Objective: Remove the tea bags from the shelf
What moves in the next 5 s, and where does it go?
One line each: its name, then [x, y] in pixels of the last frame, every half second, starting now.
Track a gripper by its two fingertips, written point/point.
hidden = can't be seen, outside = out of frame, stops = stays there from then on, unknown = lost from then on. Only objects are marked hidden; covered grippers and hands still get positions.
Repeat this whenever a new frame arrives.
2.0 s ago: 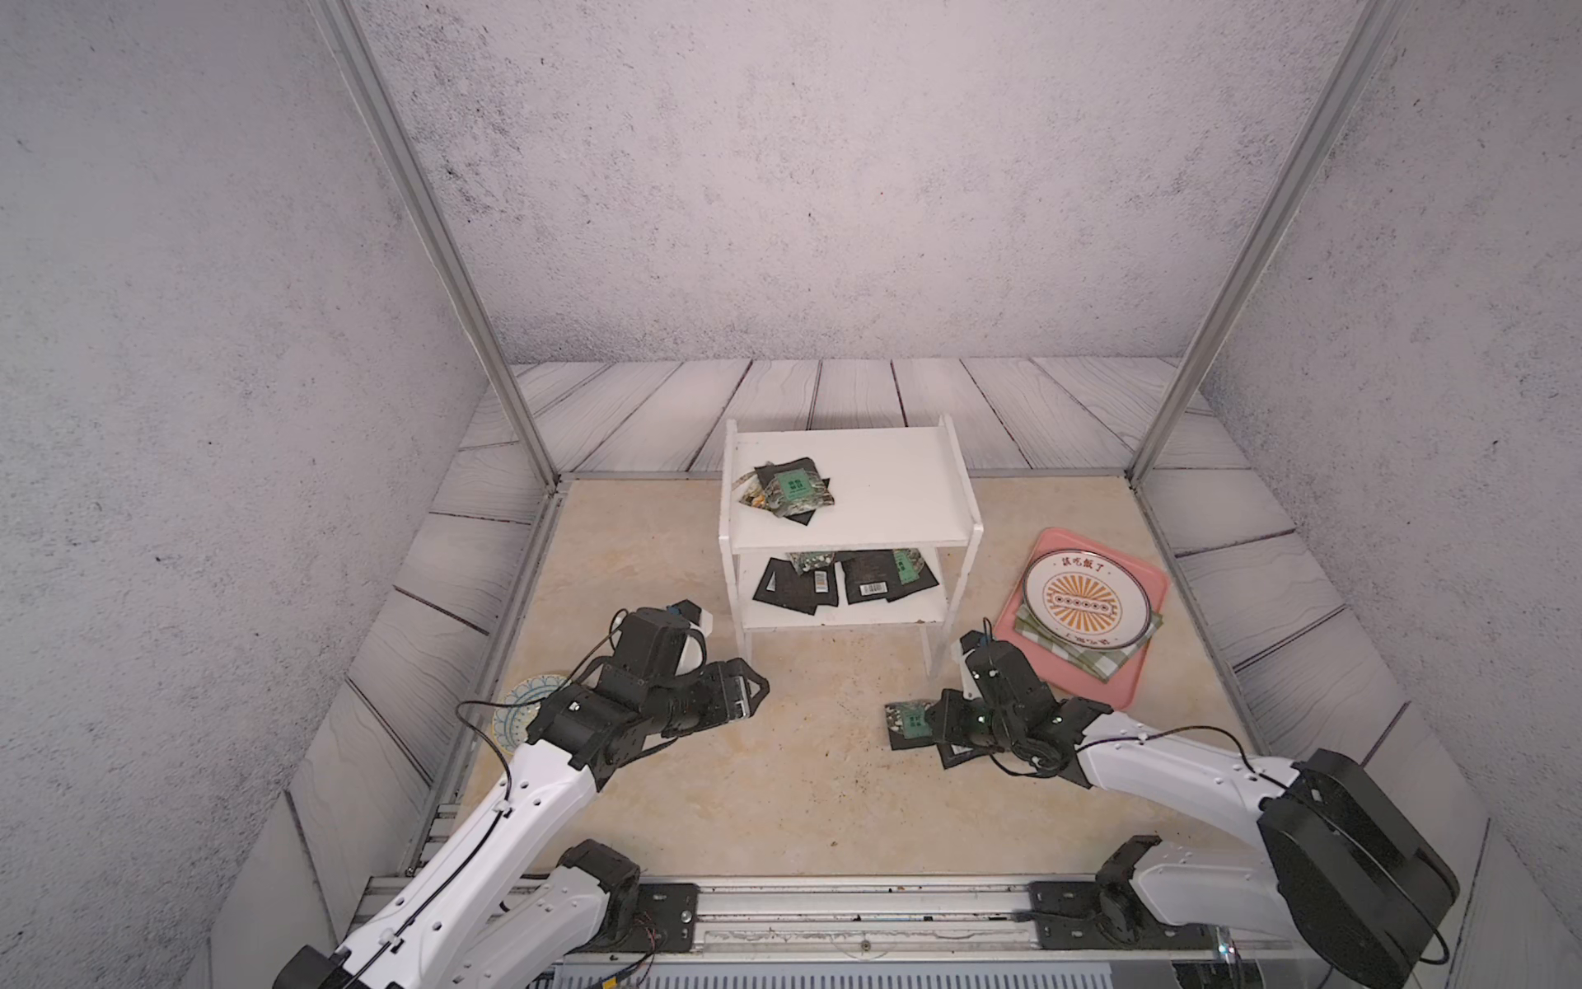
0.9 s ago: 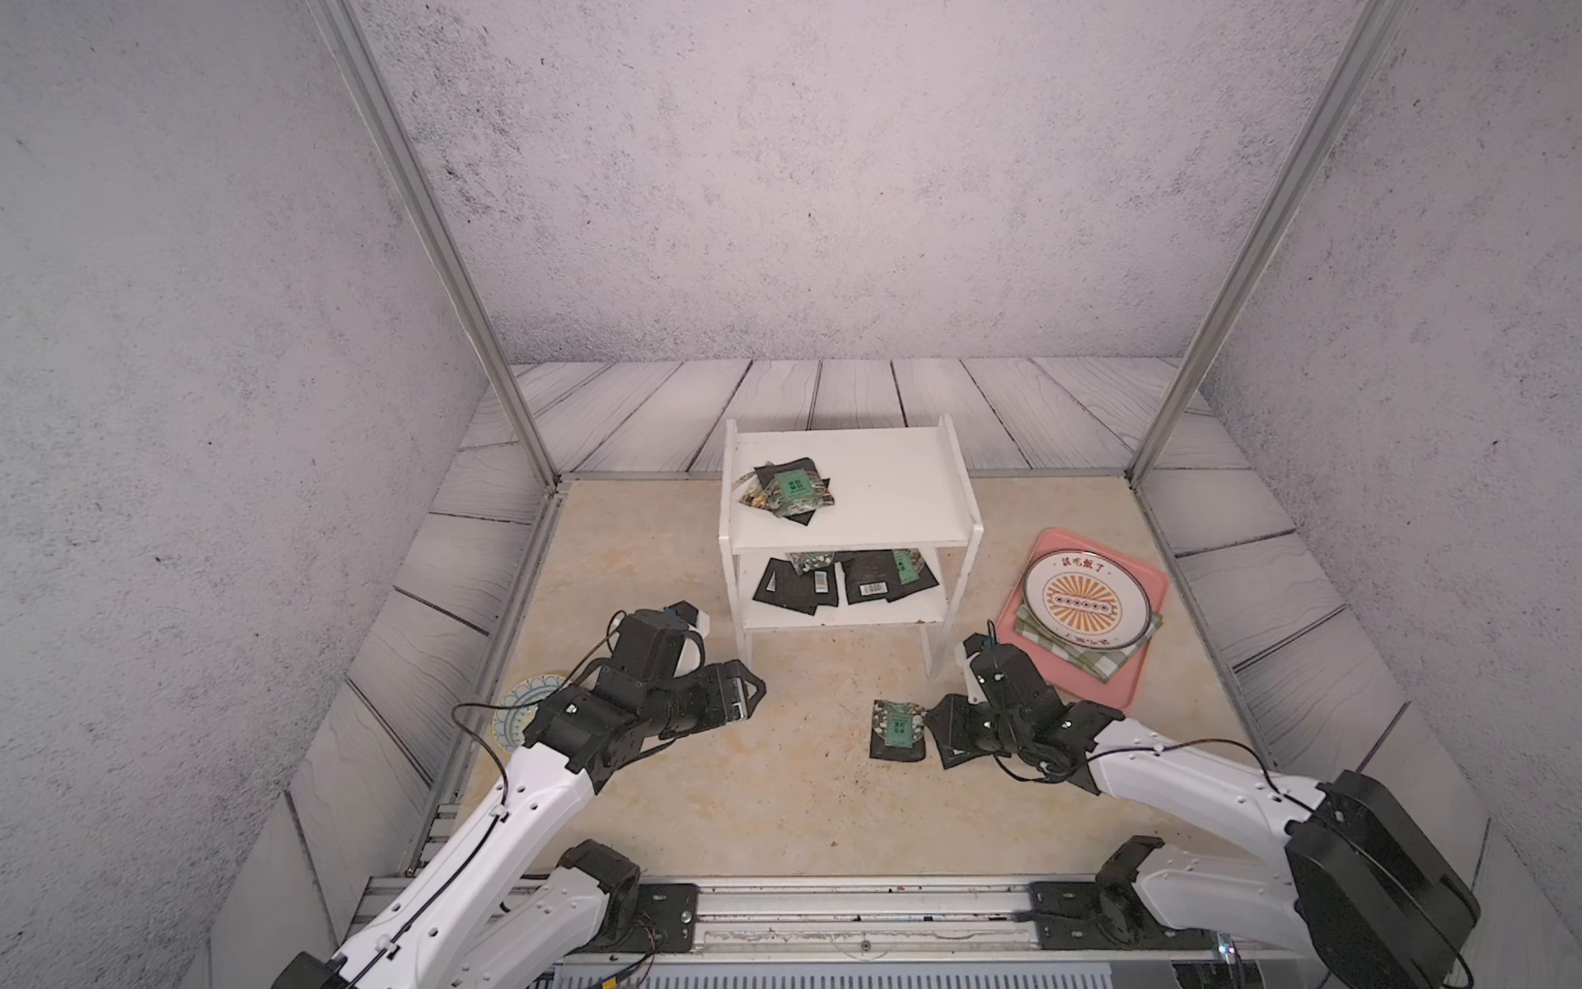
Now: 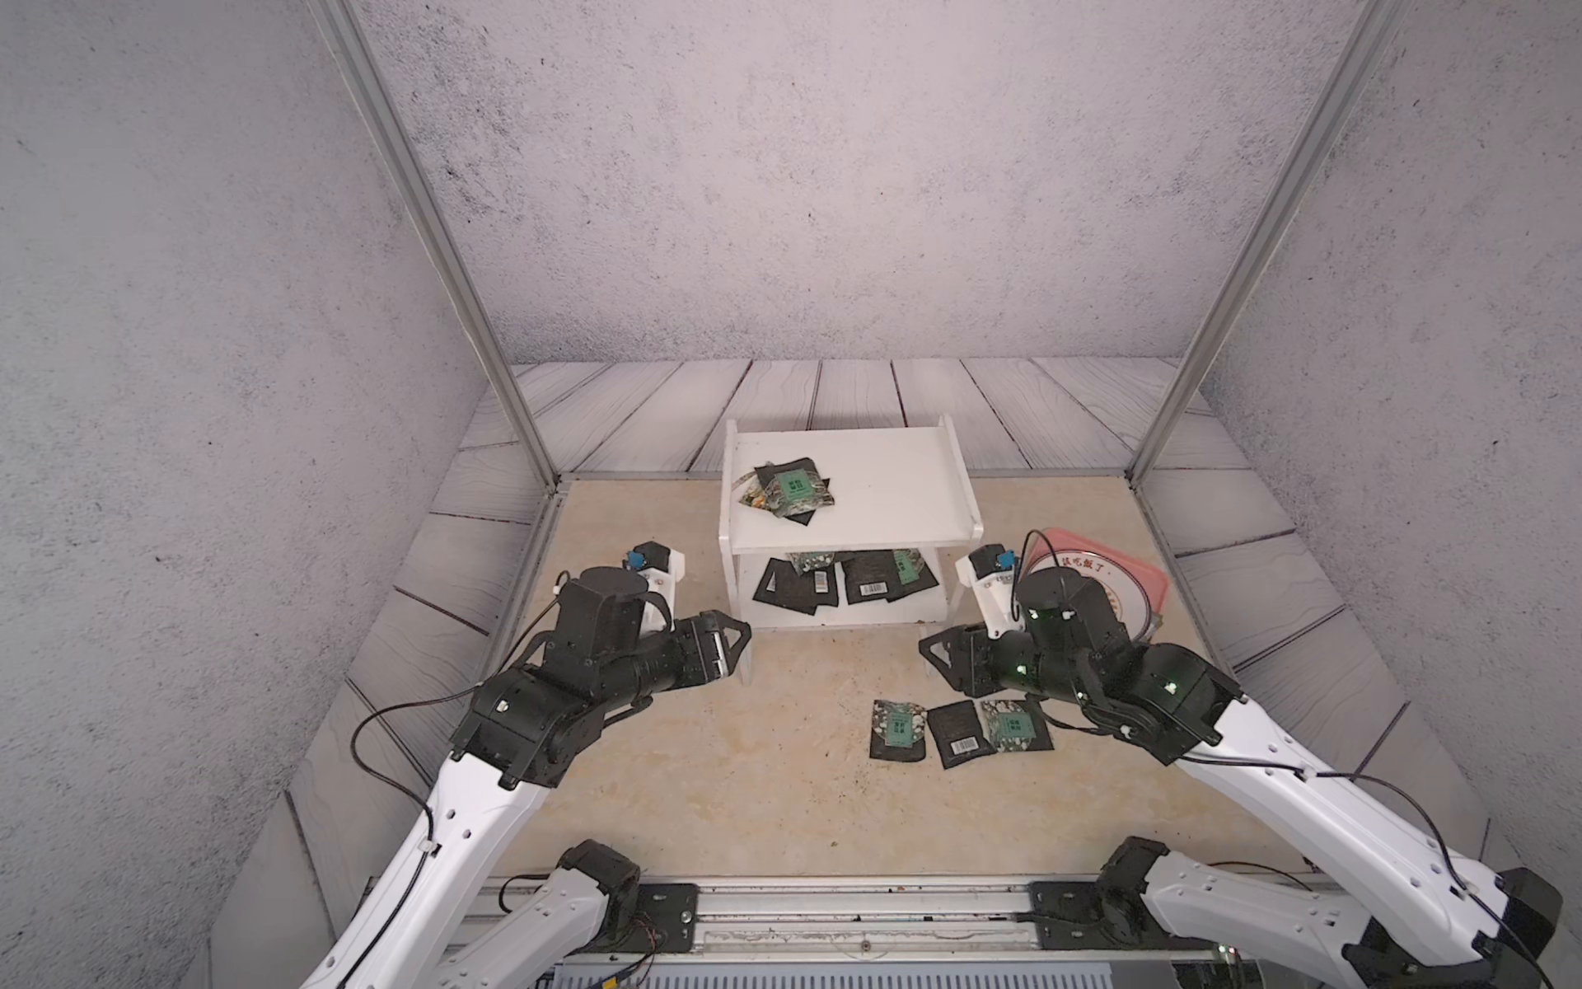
green and black tea bag: [794, 487] [794, 487] [794, 487] [794, 487] [794, 487] [793, 486] [793, 485] [798, 487] [828, 494] stops
yellow and black tea bag: [784, 494] [784, 494] [784, 494] [784, 494] [784, 494] [784, 494] [785, 494] [791, 494] [819, 501] stops
robot's left gripper: [710, 639]/[749, 631] [702, 587]/[744, 577] [698, 556]/[742, 544] [697, 543]/[740, 531] [705, 540]/[746, 528] [709, 543]/[750, 530] [709, 547]/[749, 535] stops
robot's right gripper: [922, 644]/[944, 640] [904, 580]/[931, 573] [843, 520]/[874, 513] [811, 506]/[848, 500] [803, 497]/[839, 492] [794, 496]/[828, 486] [809, 493]/[829, 487] [822, 492]/[838, 487] [851, 498]/[875, 488] [831, 503]/[874, 481] [791, 518]/[836, 492]

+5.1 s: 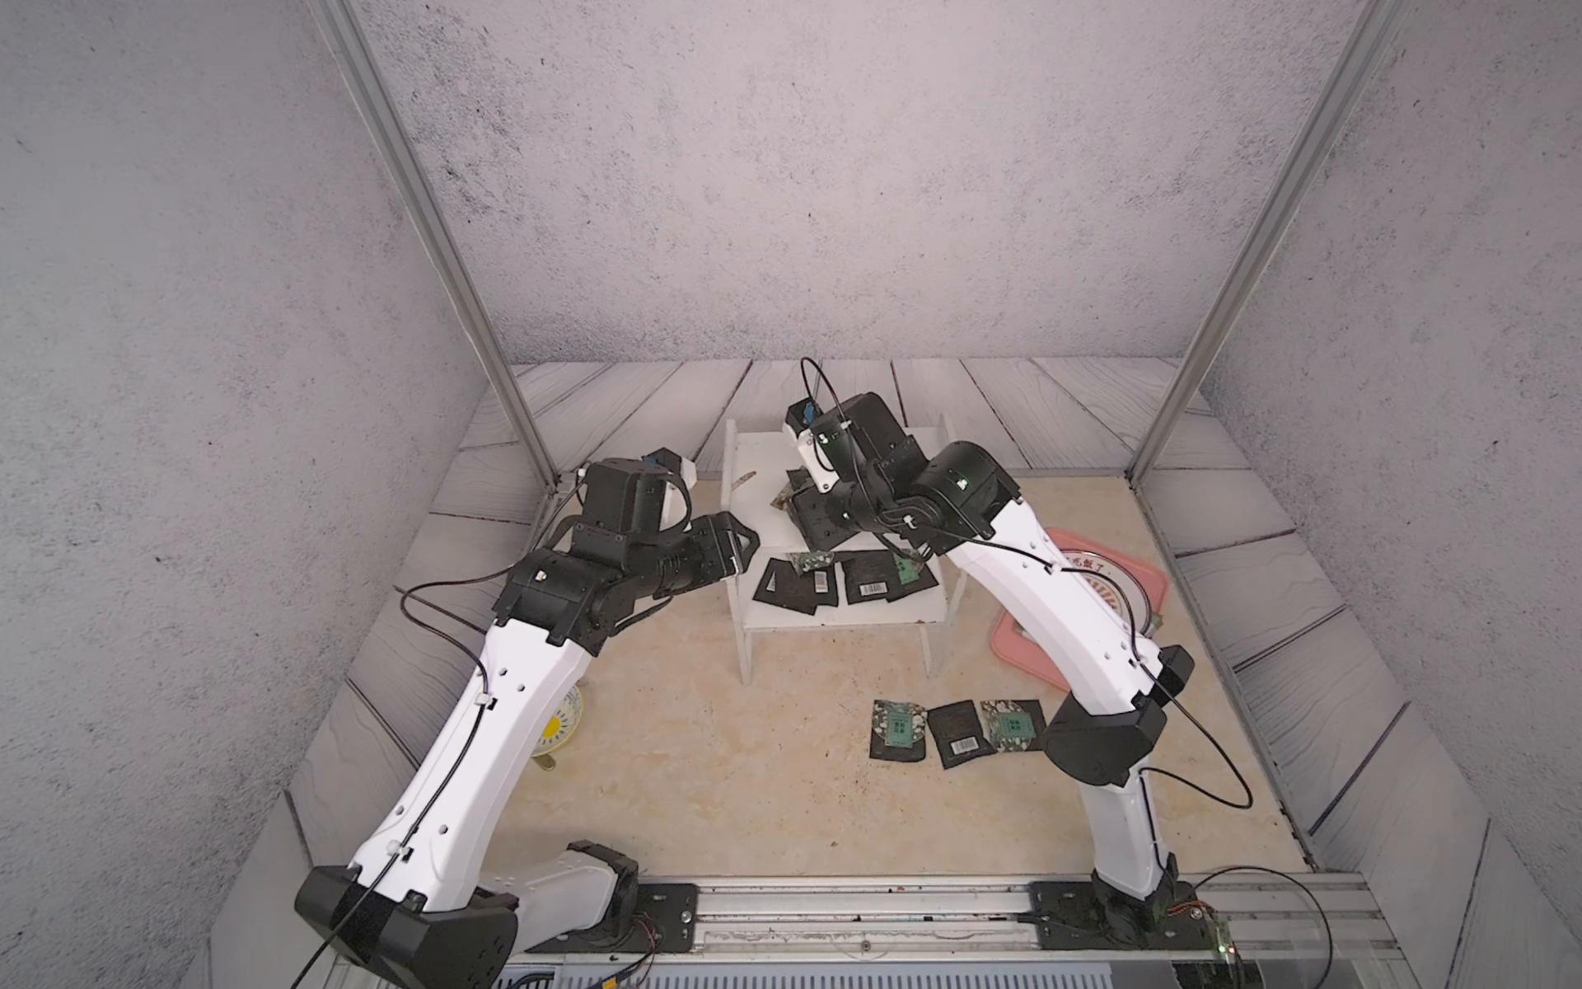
green and black tea bag: [823, 494] [821, 492] [821, 492] [818, 490] [818, 487] [818, 483] [823, 481] [828, 480] [841, 481] [855, 516] [884, 583]
robot's left gripper: [720, 552]/[756, 539] [720, 552]/[757, 539] [721, 553]/[757, 539] [721, 554]/[757, 540] [721, 553]/[757, 540] [722, 553]/[757, 539] [723, 553]/[757, 539] [723, 553]/[758, 539] [723, 553]/[758, 539] [712, 557]/[753, 541] [705, 603]/[746, 589]
robot's right gripper: [792, 516]/[832, 493] [795, 508]/[819, 494] [796, 510]/[819, 497] [794, 513]/[830, 498] [807, 508]/[831, 500] [804, 506]/[835, 496] [814, 504]/[833, 497] [826, 502]/[831, 500] [845, 486]/[848, 484] [862, 529]/[865, 527] [887, 594]/[890, 591]

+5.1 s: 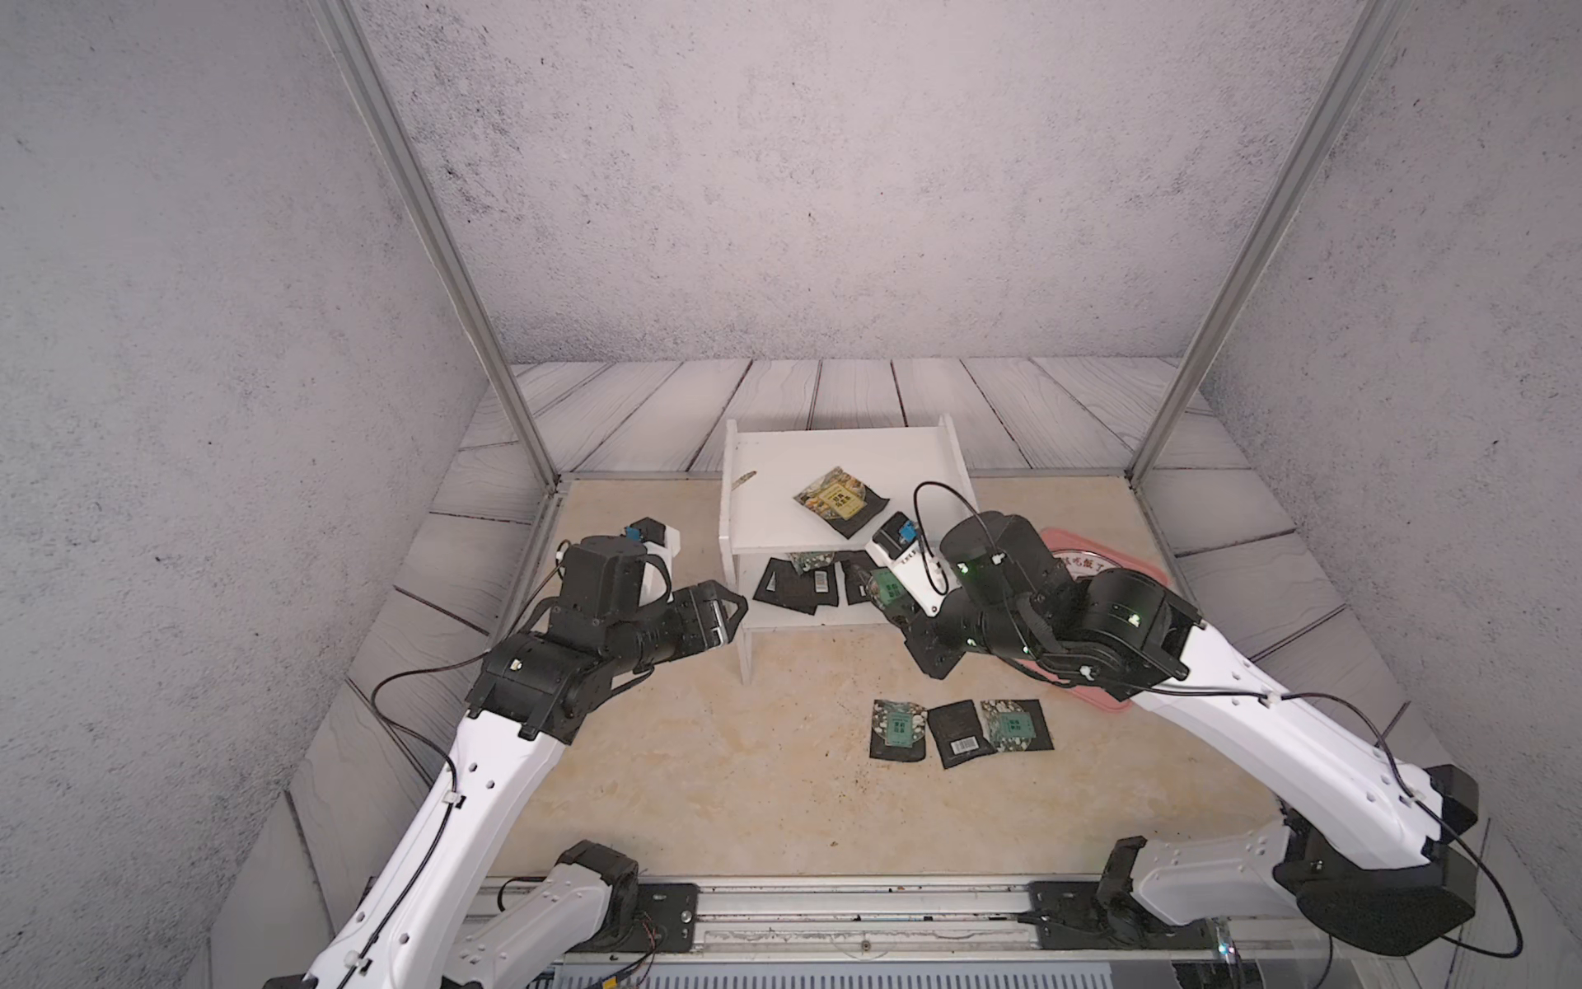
green and black tea bag: [890, 596] [863, 697] [848, 724] stops
robot's left gripper: [704, 617]/[745, 604] [702, 685]/[740, 671] [700, 710]/[738, 695] [702, 709]/[739, 693] [701, 709]/[739, 693] [701, 700]/[739, 684] [696, 654]/[737, 638] [700, 603]/[742, 587] [702, 567]/[746, 549] stops
robot's right gripper: [887, 615]/[889, 612] [877, 717]/[879, 714] [856, 740]/[859, 738] [842, 749]/[845, 746] [838, 755]/[849, 743] [841, 754]/[855, 740] [830, 710]/[851, 688] [823, 642]/[854, 613] [838, 548]/[879, 525] [831, 522]/[878, 499] [821, 528]/[863, 505]

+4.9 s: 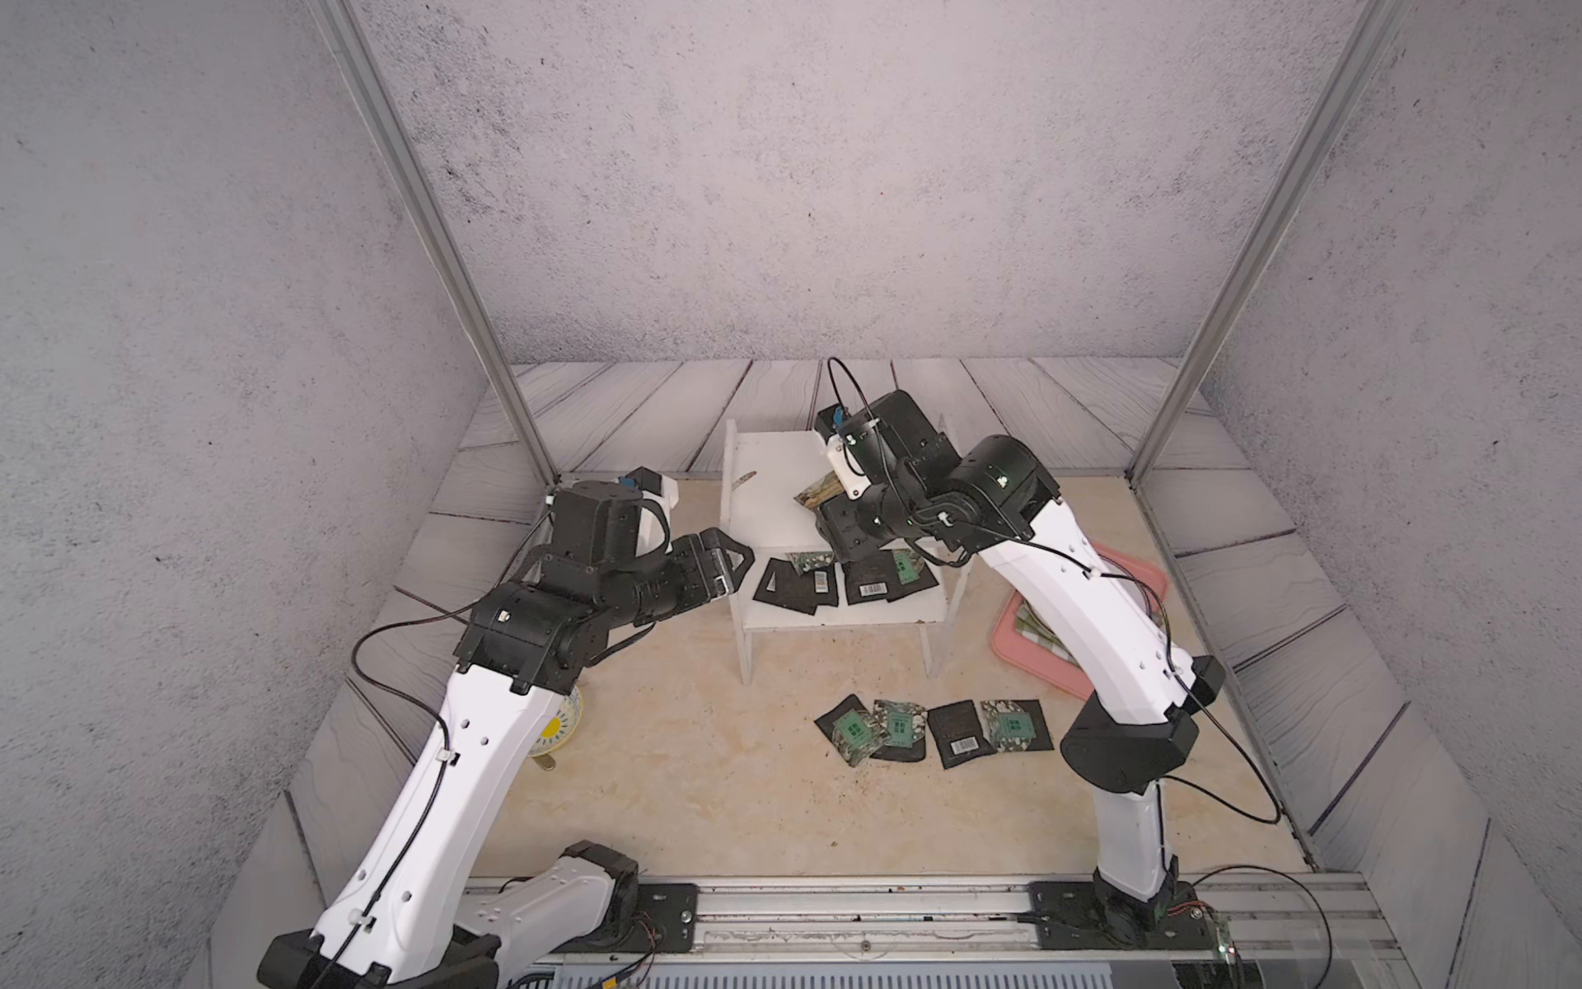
yellow and black tea bag: [840, 502] [840, 502] [852, 497] [862, 502] [876, 515] [881, 520] [885, 522] [886, 524] [889, 530] [905, 555] [875, 636]
robot's left gripper: [708, 573]/[751, 555] [708, 576]/[751, 557] [709, 583]/[752, 564] [709, 585]/[751, 566] [708, 590]/[751, 570] [708, 592]/[750, 573] [708, 597]/[750, 577] [708, 598]/[750, 578] [707, 598]/[749, 578] [704, 604]/[747, 584] [701, 621]/[744, 601]
robot's right gripper: [821, 527]/[865, 504] [816, 518]/[847, 502] [837, 511]/[846, 507] [849, 514]/[850, 513] [866, 533]/[868, 532] [860, 543]/[893, 525] [869, 552]/[902, 531] [880, 548]/[897, 536] [890, 547]/[893, 546] [903, 574]/[904, 573] [891, 646]/[892, 645]

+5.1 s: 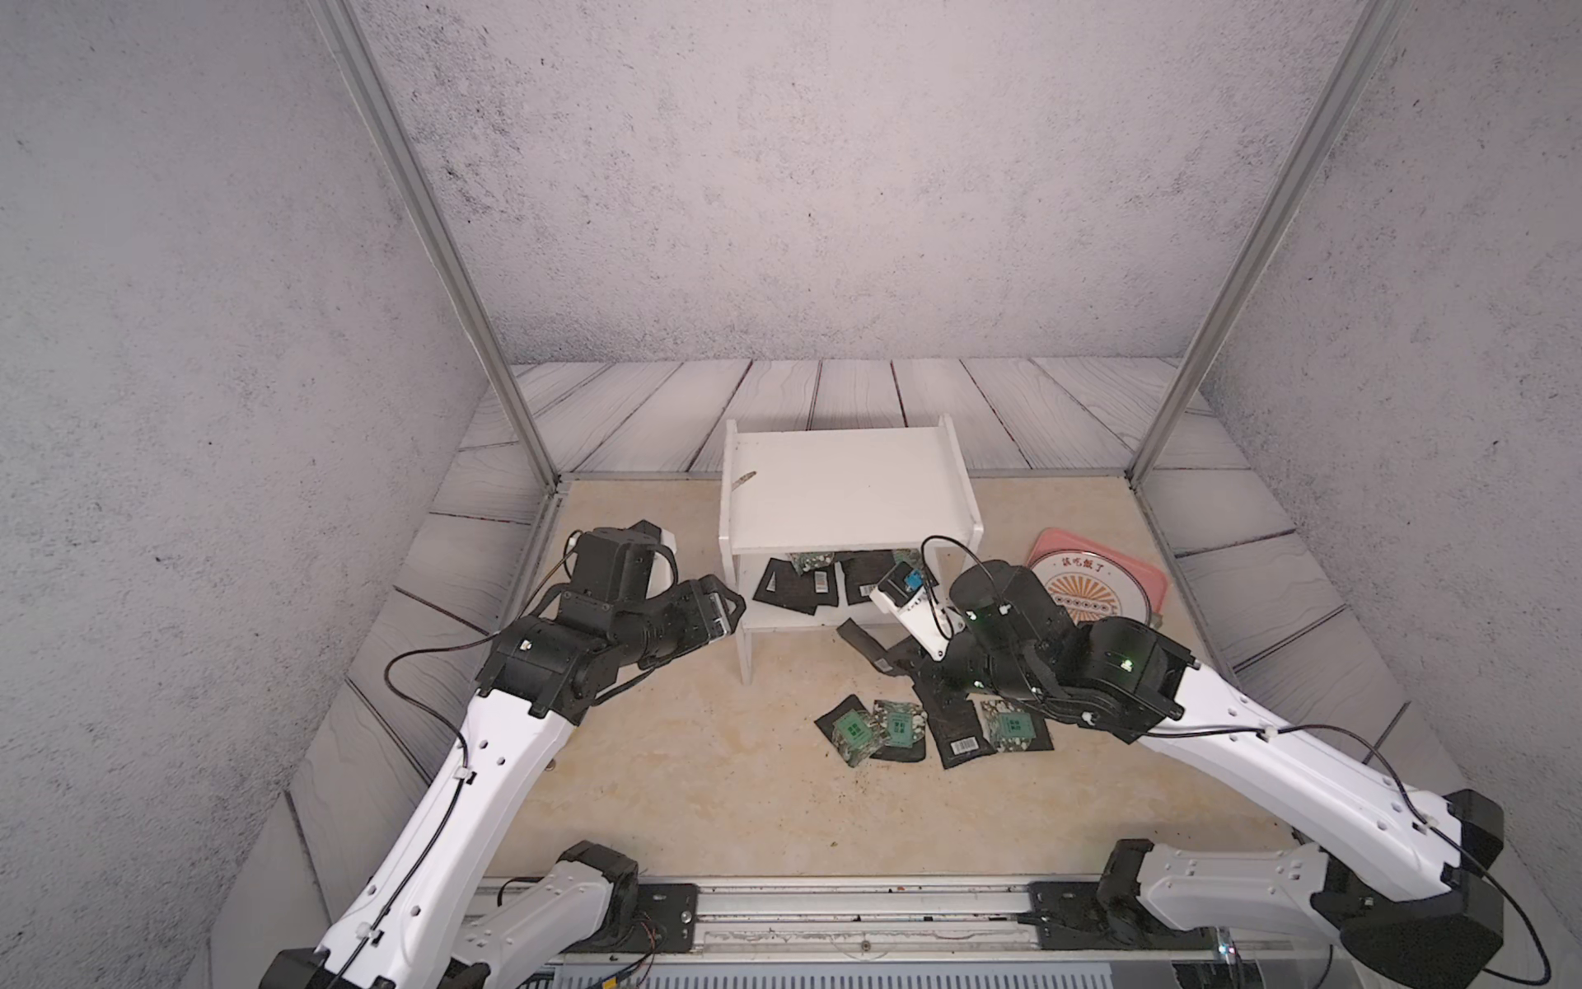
yellow and black tea bag: [870, 648] [840, 697] [835, 707] [819, 719] [808, 732] stops
robot's left gripper: [700, 624]/[742, 603] [690, 650]/[733, 629] [677, 676]/[718, 652] [673, 680]/[713, 655] [670, 681]/[710, 656] [667, 683]/[707, 658] [682, 675]/[719, 657] [709, 665]/[743, 650] [713, 649]/[743, 638] [722, 639]/[745, 632] [730, 624]/[749, 617]
robot's right gripper: [888, 658]/[889, 657] [856, 707]/[857, 705] [840, 708]/[840, 707] [822, 725]/[823, 724] [808, 748]/[809, 746] [799, 750]/[808, 737] [840, 696]/[862, 675] [963, 659]/[994, 653] [958, 641]/[980, 638] [950, 623]/[967, 621] [946, 611]/[961, 609]

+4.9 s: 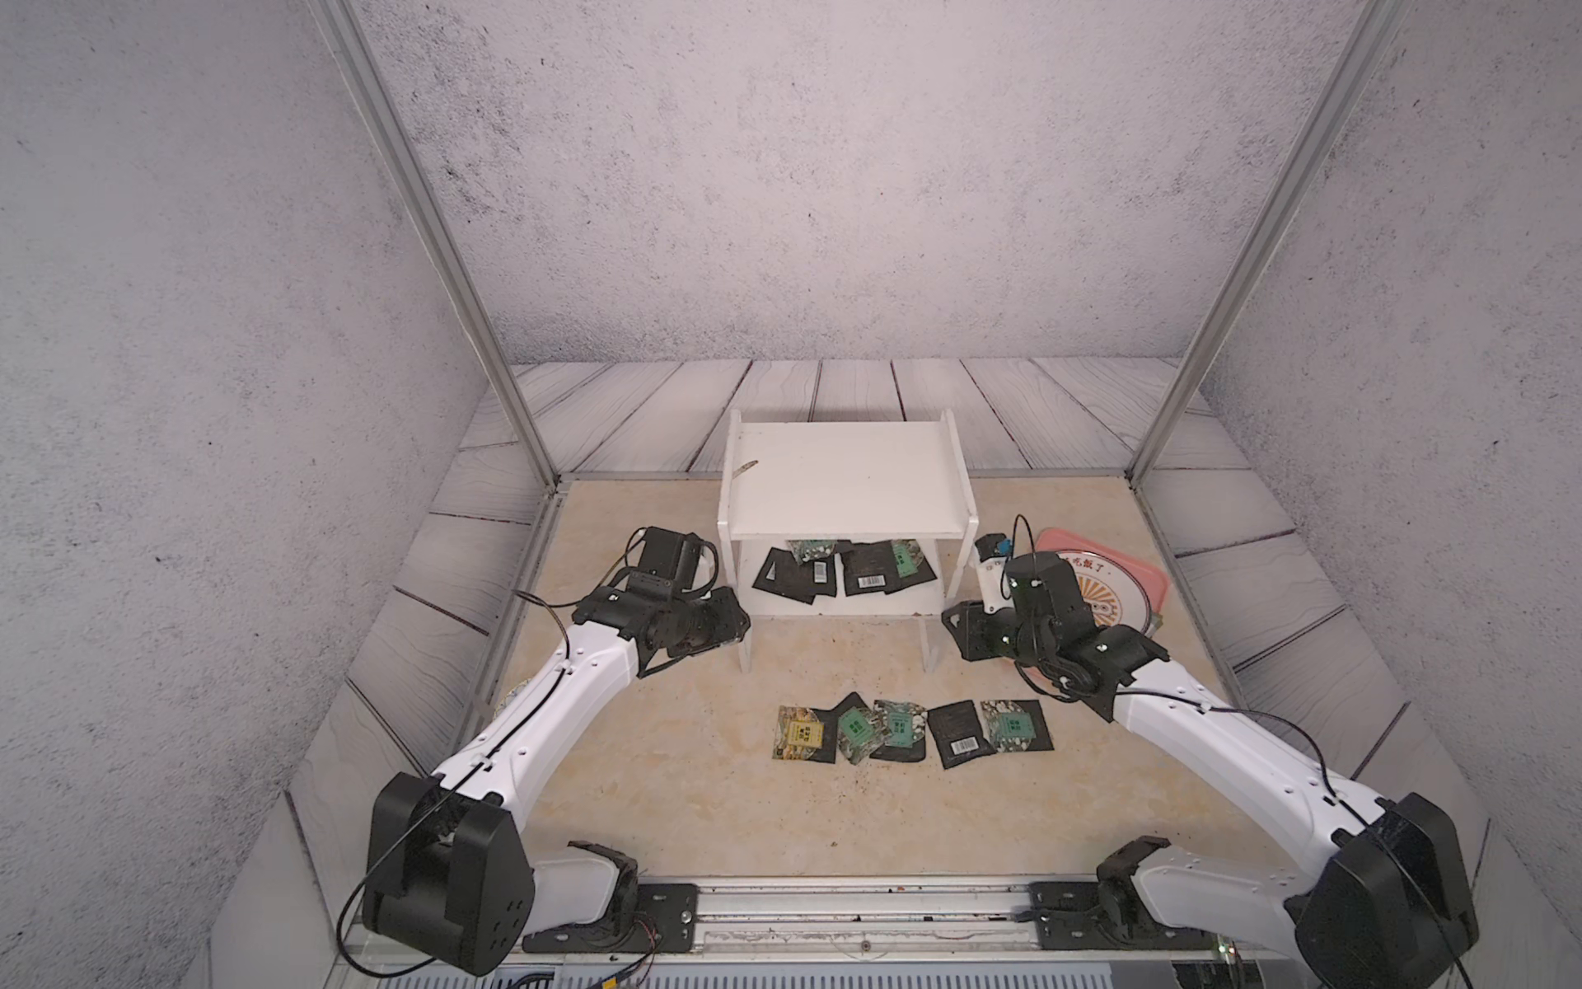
robot's left gripper: [729, 627]/[747, 621] [733, 603]/[751, 597] [717, 598]/[744, 589] [725, 614]/[763, 608] [760, 614]/[806, 618] [756, 608]/[799, 611] [665, 606]/[704, 587] [717, 557]/[743, 530] [746, 568]/[770, 542] [749, 574]/[772, 553] [742, 568]/[756, 557]

